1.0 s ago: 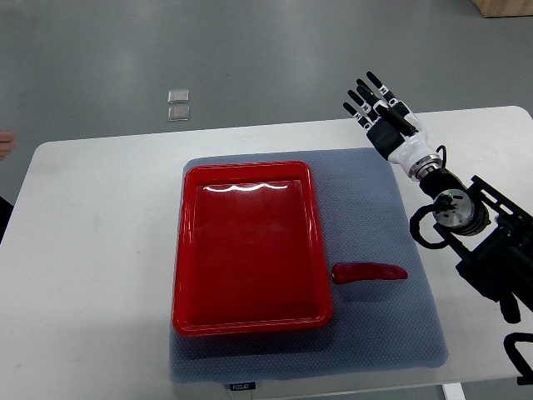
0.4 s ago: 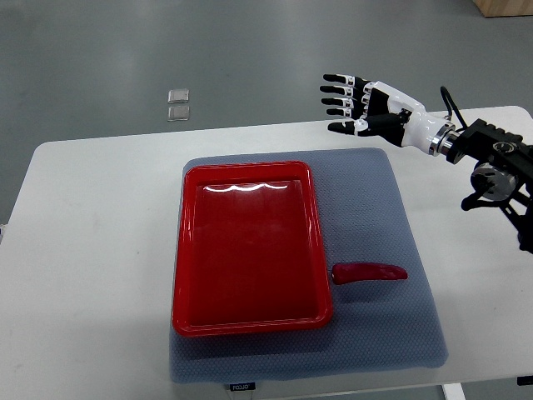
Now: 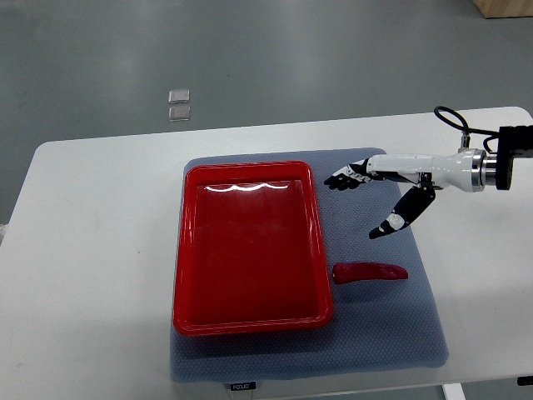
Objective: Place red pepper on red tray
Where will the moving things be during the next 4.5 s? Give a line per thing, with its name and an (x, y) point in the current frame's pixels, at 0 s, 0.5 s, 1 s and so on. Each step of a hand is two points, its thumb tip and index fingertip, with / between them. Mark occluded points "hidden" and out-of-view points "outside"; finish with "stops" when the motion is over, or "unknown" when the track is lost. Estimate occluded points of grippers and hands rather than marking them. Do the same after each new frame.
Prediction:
red pepper: (369, 272) (369, 272) (369, 272) (373, 267) (378, 262) (382, 236) (348, 211) (308, 212) (282, 231) (268, 240)
black and white robot hand: (371, 237)/(326, 182) (372, 277)/(331, 223) (364, 288)/(329, 240) (368, 282)/(340, 249) (371, 276)/(351, 257) (375, 251)/(356, 235) (340, 225)/(321, 210) (301, 226)/(279, 206) (276, 242)/(250, 215) (267, 242)/(234, 198)

